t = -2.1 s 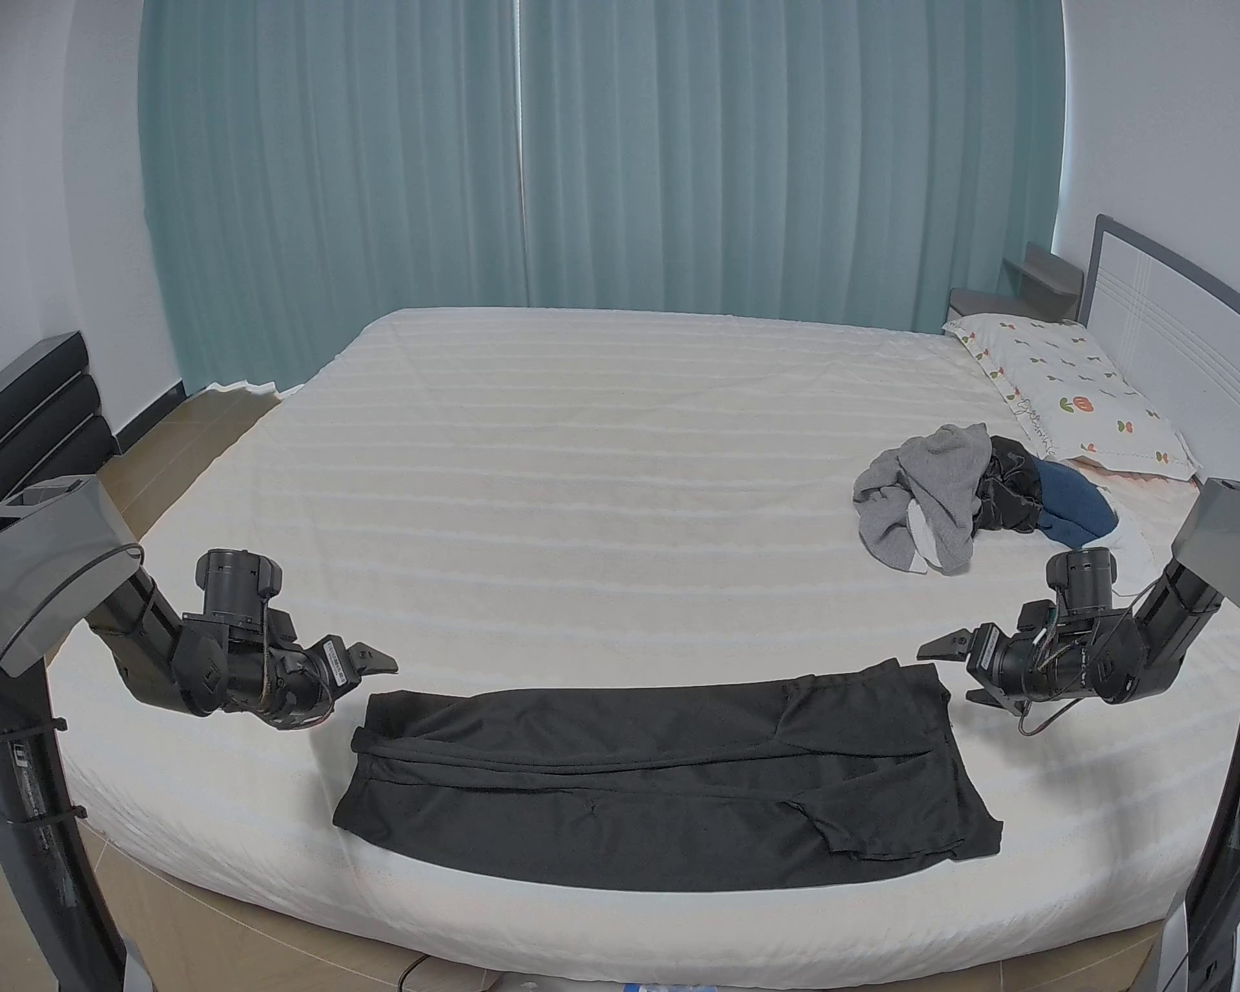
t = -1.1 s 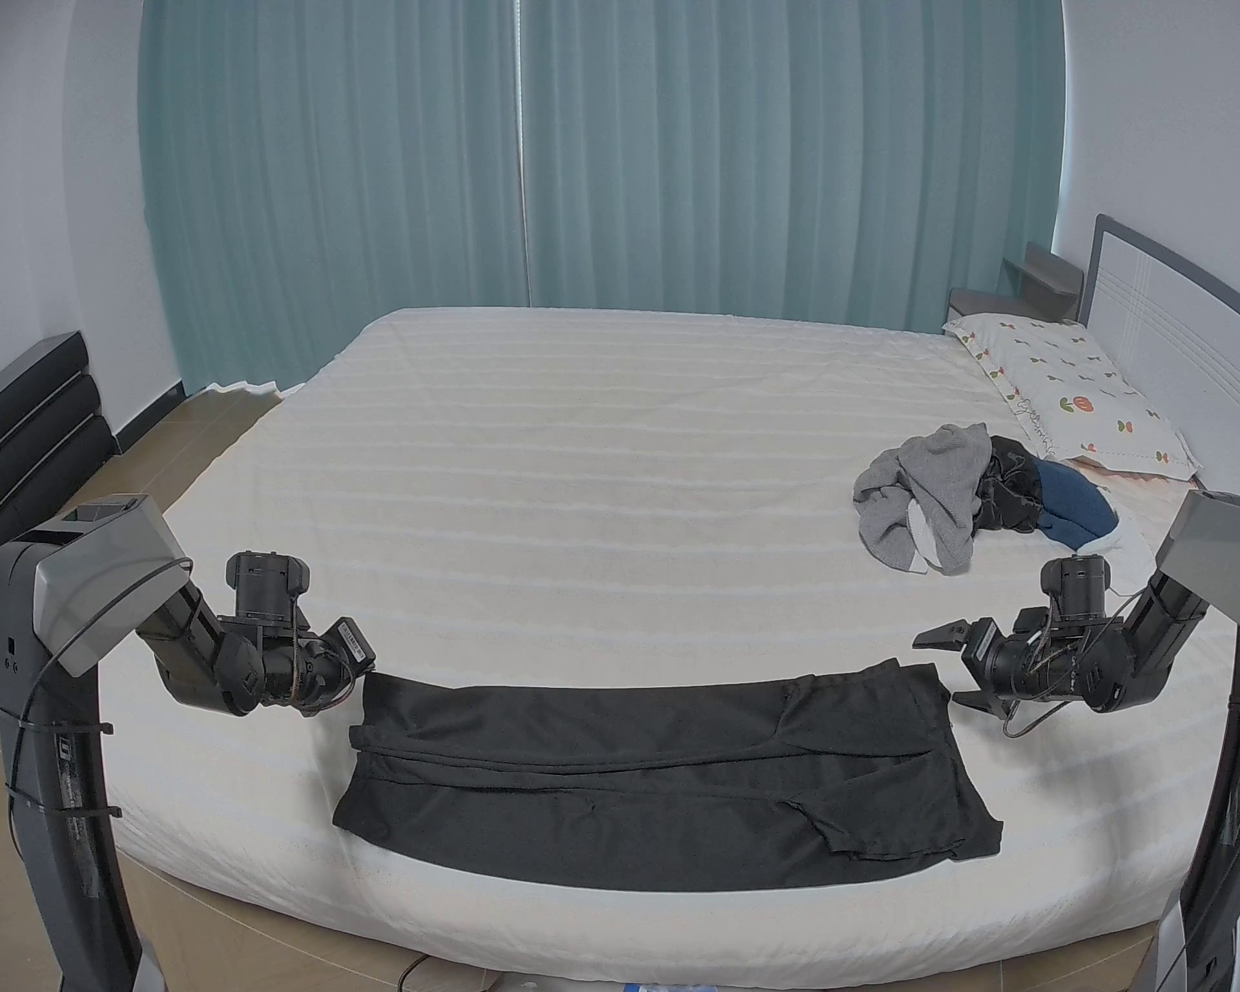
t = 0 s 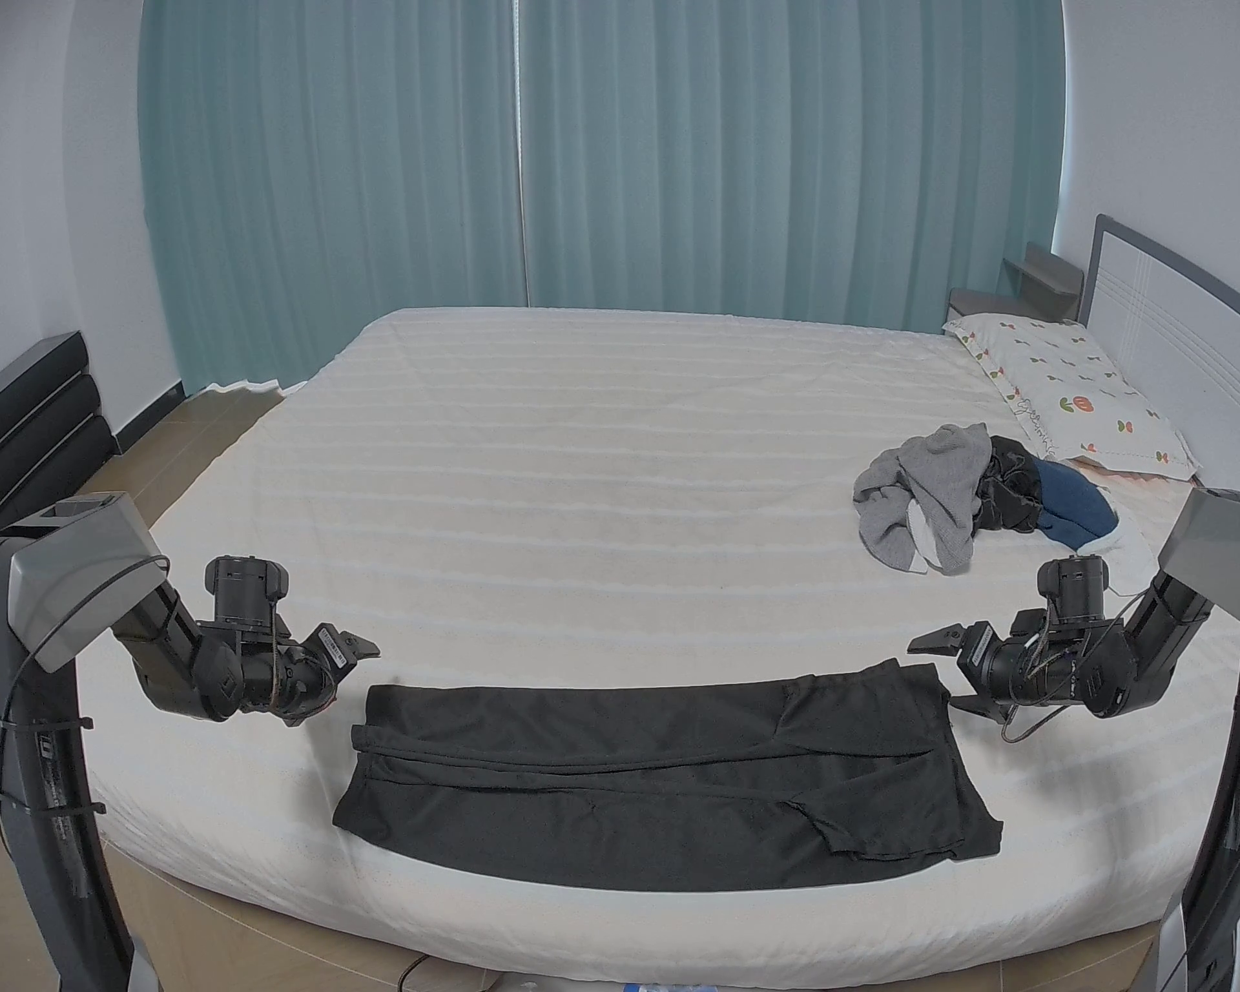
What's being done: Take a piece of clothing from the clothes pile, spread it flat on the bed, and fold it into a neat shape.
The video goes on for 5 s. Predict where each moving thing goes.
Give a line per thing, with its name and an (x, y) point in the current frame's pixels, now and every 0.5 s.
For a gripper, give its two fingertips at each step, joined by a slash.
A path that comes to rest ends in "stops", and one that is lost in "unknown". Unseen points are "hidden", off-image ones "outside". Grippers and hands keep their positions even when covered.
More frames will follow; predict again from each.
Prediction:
robot's left gripper: (331, 701)/(379, 653) (349, 747)/(405, 693) (375, 720)/(378, 716) (367, 696)/(371, 692) (369, 696)/(373, 692) (370, 696)/(374, 692) (369, 694)/(373, 690) (370, 671)/(374, 667) (363, 604)/(367, 600) (357, 650)/(361, 647) (354, 734)/(358, 732)
robot's right gripper: (915, 638)/(955, 690) (926, 620)/(967, 678) (908, 655)/(955, 714) (873, 683)/(925, 743) (858, 697)/(912, 753) (852, 693)/(905, 750) (884, 726)/(887, 729) (891, 676)/(894, 679) (899, 587)/(902, 591) (907, 630)/(910, 633) (903, 714)/(906, 716)

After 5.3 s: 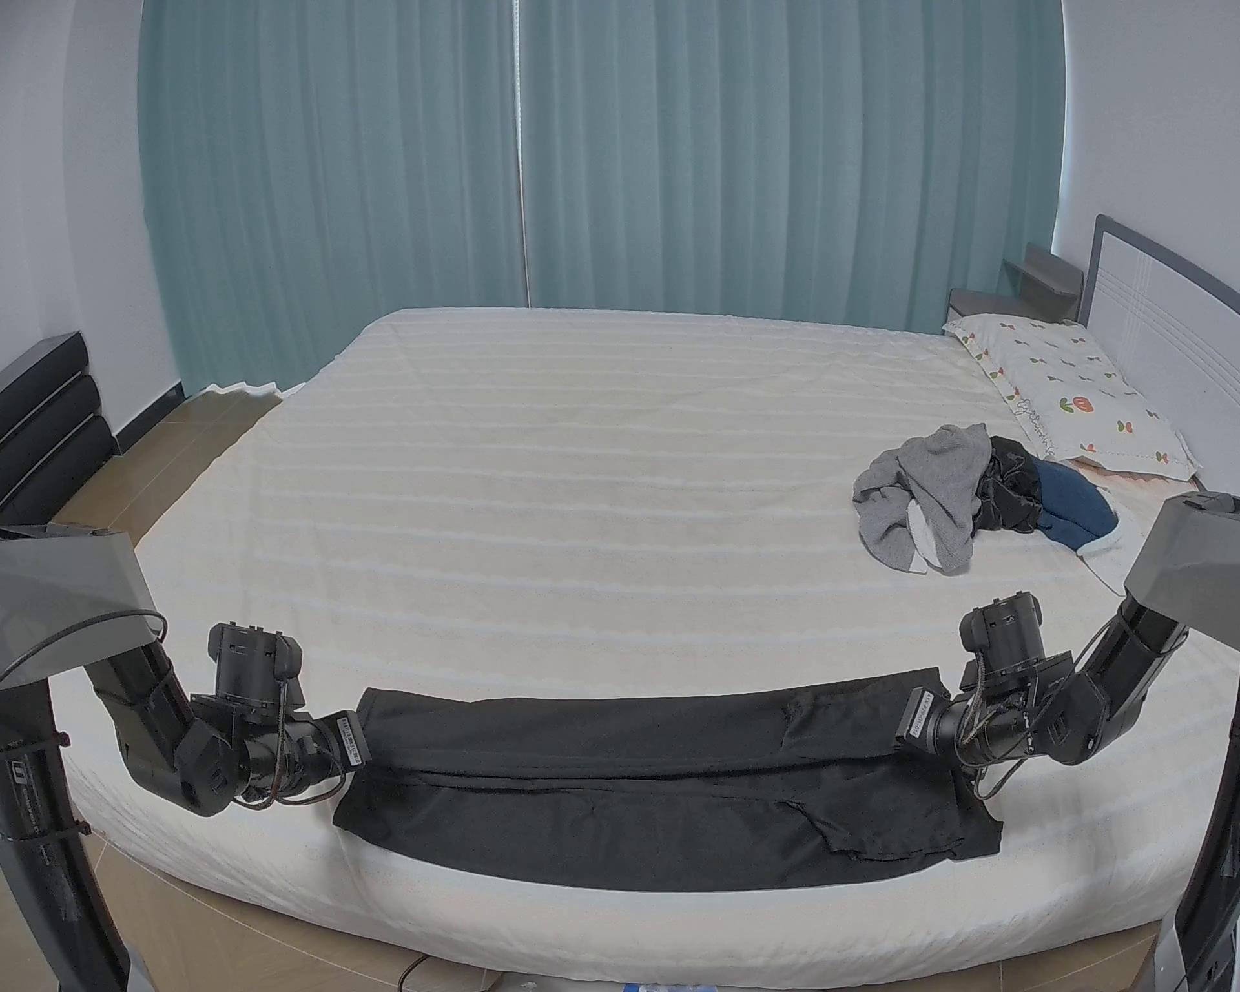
robot's left gripper: (353, 749)/(358, 747) (350, 764)/(369, 758) (317, 746)/(387, 715) (342, 705)/(401, 662) (372, 690)/(375, 688) (359, 688)/(362, 685) (360, 690)/(363, 687) (361, 689)/(364, 686) (336, 710)/(383, 663) (309, 750)/(357, 692) (325, 791)/(375, 738)
robot's right gripper: (901, 734)/(904, 736) (894, 740)/(910, 749) (897, 667)/(955, 714) (911, 632)/(959, 687) (898, 619)/(943, 675) (913, 630)/(958, 684) (916, 653)/(936, 675) (937, 659)/(939, 662) (924, 623)/(962, 672) (945, 649)/(988, 707) (945, 686)/(986, 745)

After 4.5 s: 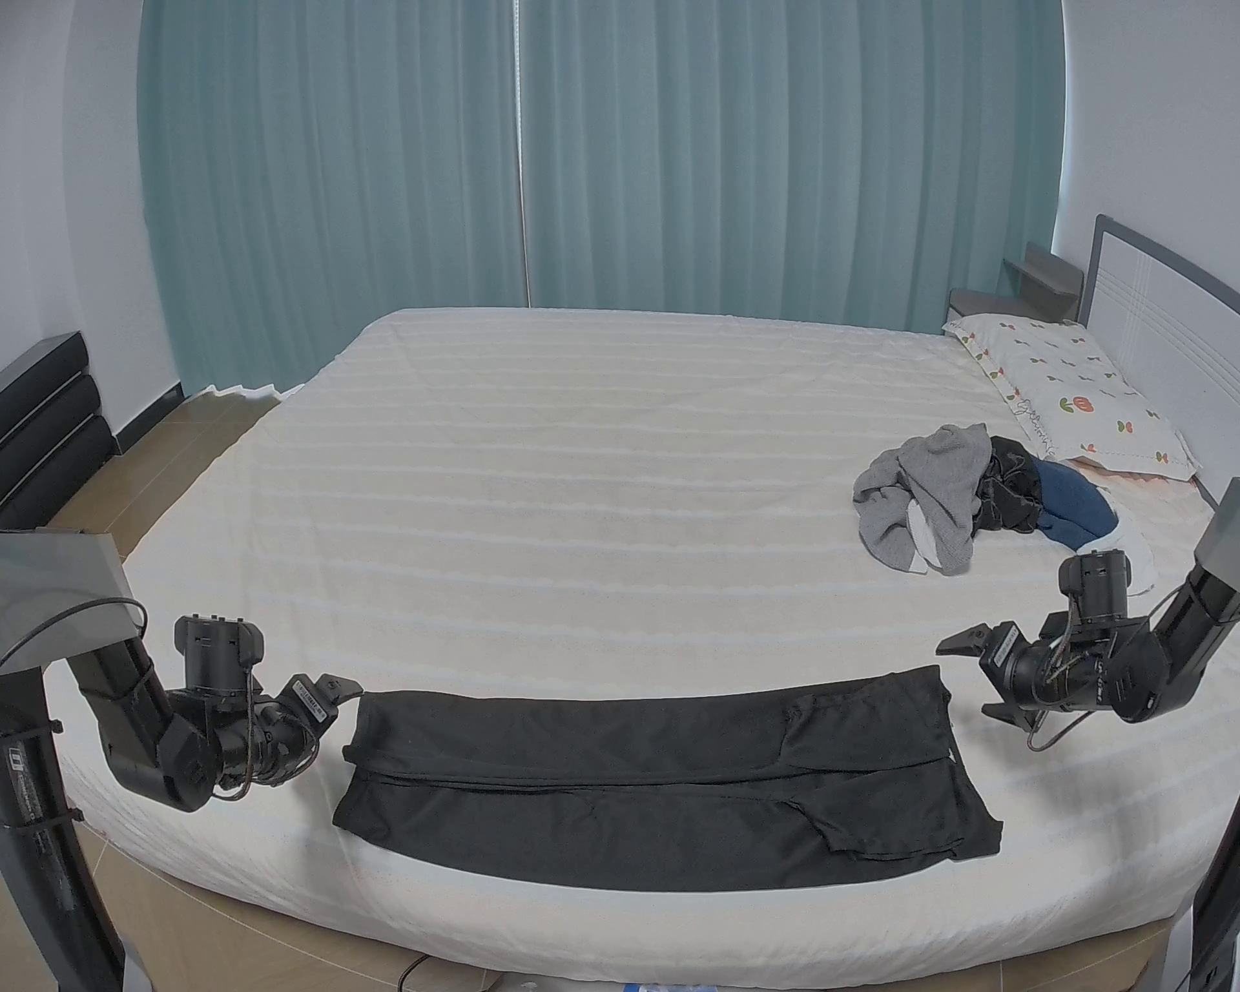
black trousers: (670, 785) (670, 785) (670, 775) (670, 758) stops
robot's left gripper: (309, 750)/(357, 692) (325, 791)/(375, 738) (332, 799)/(384, 748) (336, 803)/(393, 755) (350, 797)/(360, 790) (339, 807)/(343, 804) (313, 819)/(366, 784) (294, 767)/(347, 716) (343, 711)/(398, 666) (356, 725)/(421, 696) (359, 740)/(428, 717)
robot's right gripper: (945, 649)/(988, 707) (945, 686)/(986, 745) (946, 689)/(986, 749) (945, 688)/(986, 747) (946, 687)/(986, 746) (946, 686)/(987, 746) (948, 687)/(989, 746) (946, 692)/(987, 750) (944, 697)/(985, 755) (931, 710)/(975, 766) (930, 712)/(974, 768)

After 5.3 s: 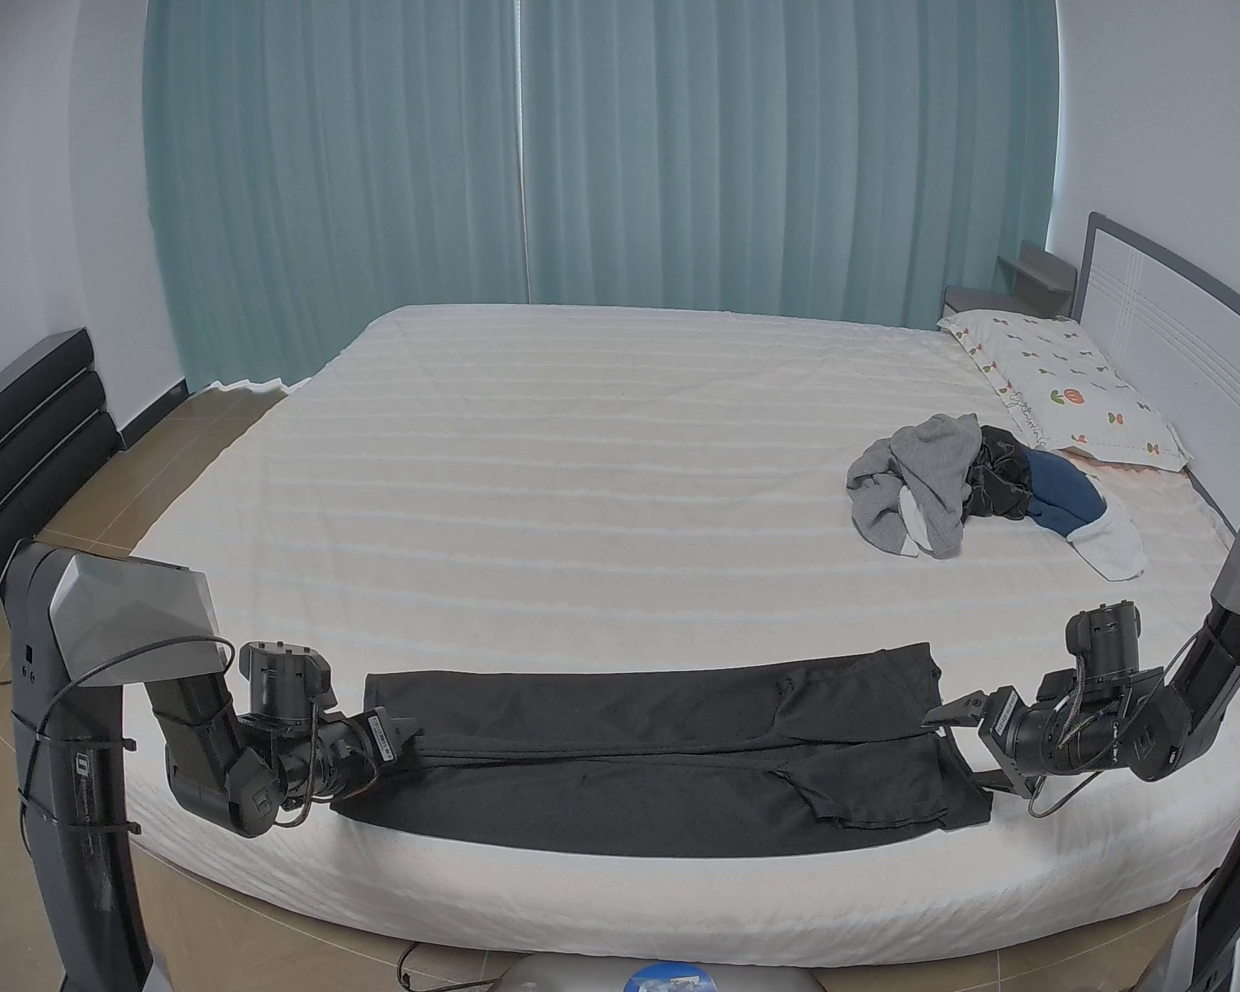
black trousers: (668, 756) (668, 756) (668, 756) (670, 739) (672, 722) (656, 721) (616, 726) (570, 727) (531, 734) stops
robot's left gripper: (378, 738)/(408, 728) (382, 725)/(387, 723) (379, 718)/(385, 716) (381, 713)/(386, 711) (387, 688)/(392, 686) (400, 678)/(406, 676) (433, 648)/(440, 645) (510, 612)/(518, 609) (568, 634)/(575, 631) (576, 672)/(659, 640) (554, 691)/(644, 646)

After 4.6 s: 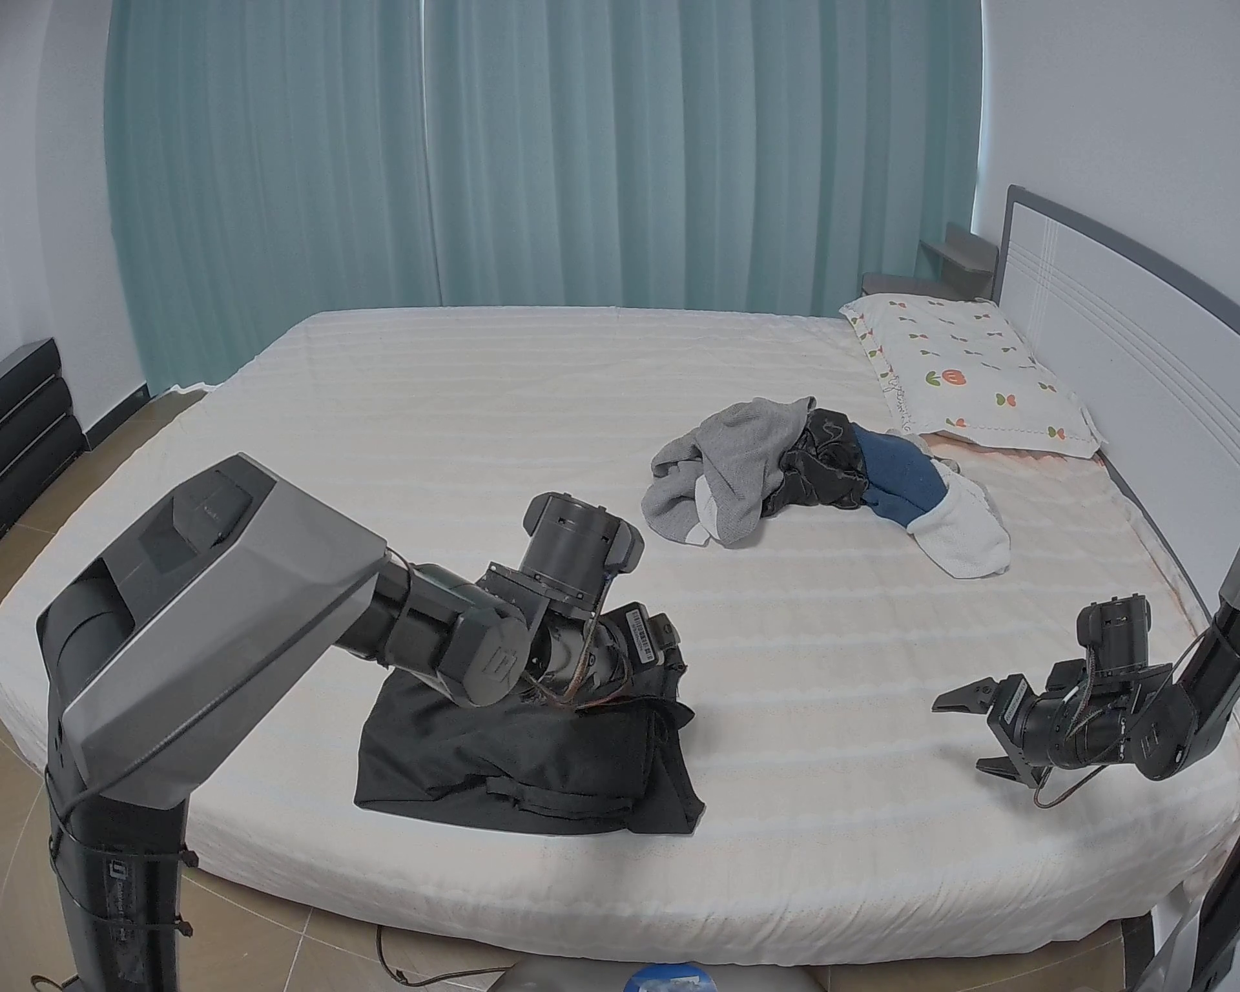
black trousers: (527, 738) (527, 732) (532, 715) (554, 705) (637, 705) (728, 705) (753, 711) (762, 713) (764, 725) (770, 750) (773, 771)
robot's left gripper: (574, 675)/(667, 640) (538, 708)/(628, 660) (479, 728)/(544, 657) (444, 731)/(496, 651) (431, 730)/(479, 648) (430, 735)/(478, 654) (434, 743)/(484, 666) (435, 747)/(485, 670) (437, 749)/(487, 673) (438, 747)/(488, 671) (468, 721)/(528, 652)
robot's right gripper: (939, 697)/(981, 755) (939, 698)/(981, 756) (936, 699)/(979, 756) (933, 702)/(976, 758) (915, 682)/(961, 737) (822, 660)/(883, 706) (770, 654)/(837, 696) (778, 614)/(841, 657) (845, 566)/(897, 614) (853, 613)/(908, 660) (864, 668)/(918, 708)

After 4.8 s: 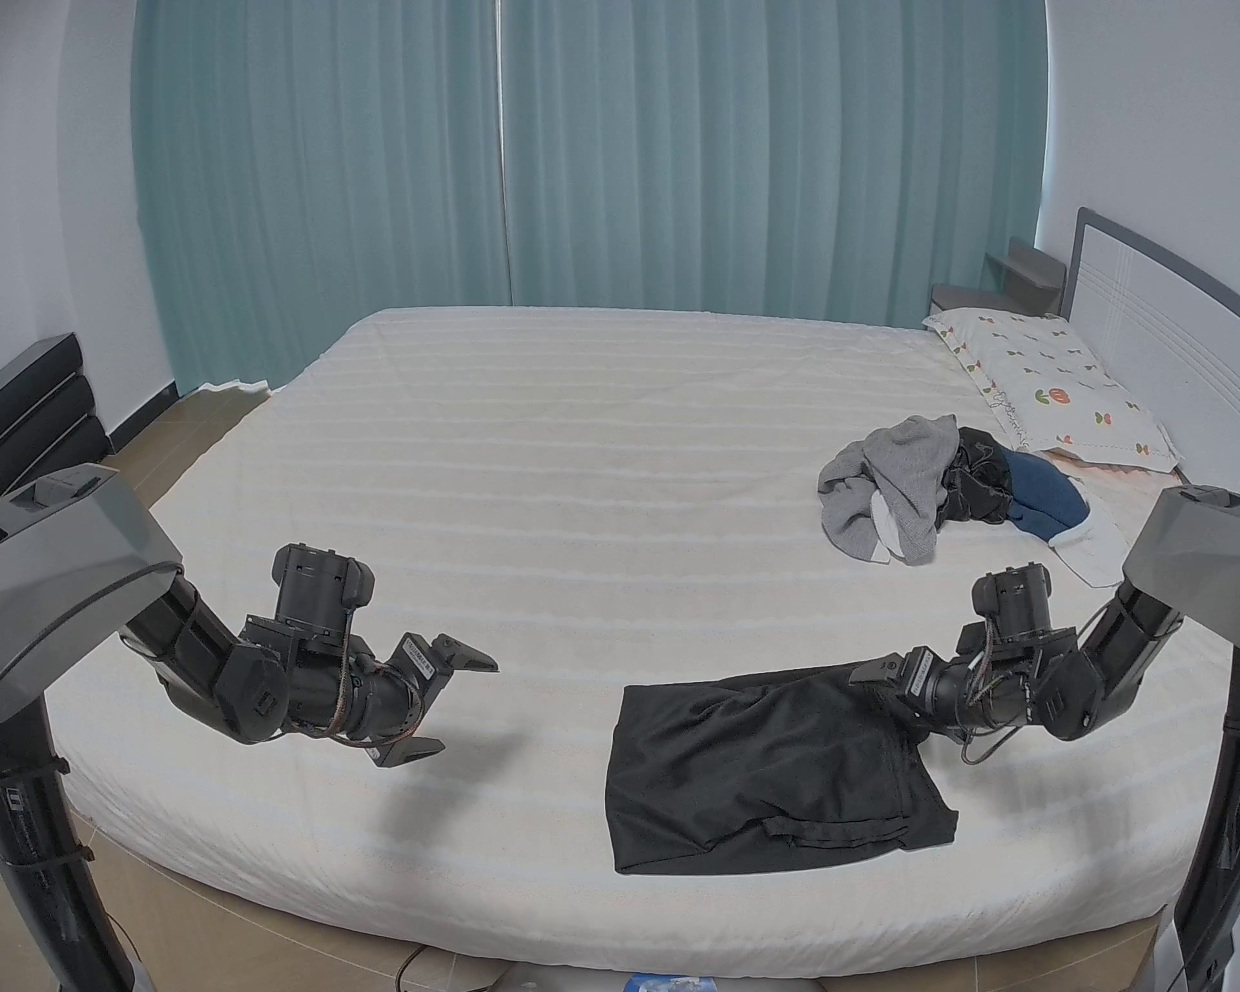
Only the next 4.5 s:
robot's left gripper: (446, 743)/(498, 667) (545, 708)/(618, 653) (597, 727)/(676, 689) (626, 705)/(631, 703) (619, 702)/(623, 699) (619, 700)/(623, 698) (613, 705)/(630, 695) (584, 721)/(659, 676) (553, 728)/(620, 671) (547, 721)/(613, 662)
robot's right gripper: (859, 674)/(915, 715) (860, 667)/(914, 708) (858, 659)/(911, 703) (840, 645)/(896, 685) (832, 642)/(876, 669) (871, 643)/(874, 645) (875, 634)/(887, 642) (866, 649)/(920, 687) (865, 714)/(919, 726) (863, 757)/(908, 759)

